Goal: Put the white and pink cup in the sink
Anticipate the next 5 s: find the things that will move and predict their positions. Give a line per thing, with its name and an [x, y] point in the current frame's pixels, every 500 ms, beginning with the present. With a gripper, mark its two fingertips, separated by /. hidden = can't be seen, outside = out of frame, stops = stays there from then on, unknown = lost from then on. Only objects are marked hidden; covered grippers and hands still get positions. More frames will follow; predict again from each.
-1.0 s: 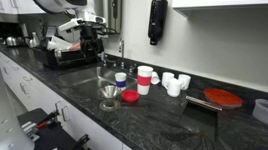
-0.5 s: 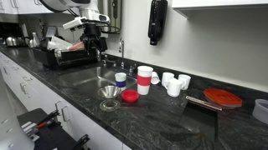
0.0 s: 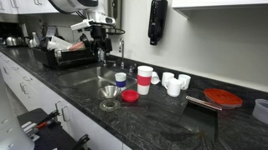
tall white cup with pink band: [144, 80] [144, 80] [144, 80] [144, 80] [144, 80] [144, 80] [144, 80] [143, 80] [141, 78] [136, 76] [126, 75]
gripper: [108, 60]/[97, 60] [108, 60]/[98, 60] [129, 54]/[121, 53] [147, 56]/[139, 55] [147, 55]/[141, 54] [143, 63]/[139, 61] [142, 72]/[138, 71] [141, 74]/[139, 73] [139, 70]/[139, 70] [136, 66]/[135, 65] [124, 65]/[123, 65]

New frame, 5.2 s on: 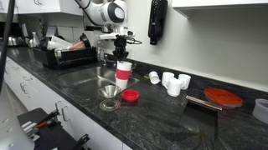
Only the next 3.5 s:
tall white cup with pink band: [123, 75] [118, 77] [114, 78] [109, 83] [104, 89] stops
gripper: [121, 67]/[120, 67] [115, 69]/[115, 68] [114, 70]/[113, 69] [104, 76]/[104, 76] [103, 81]/[103, 81] [104, 83]/[103, 82] [107, 82]/[103, 81] [111, 79]/[103, 77]

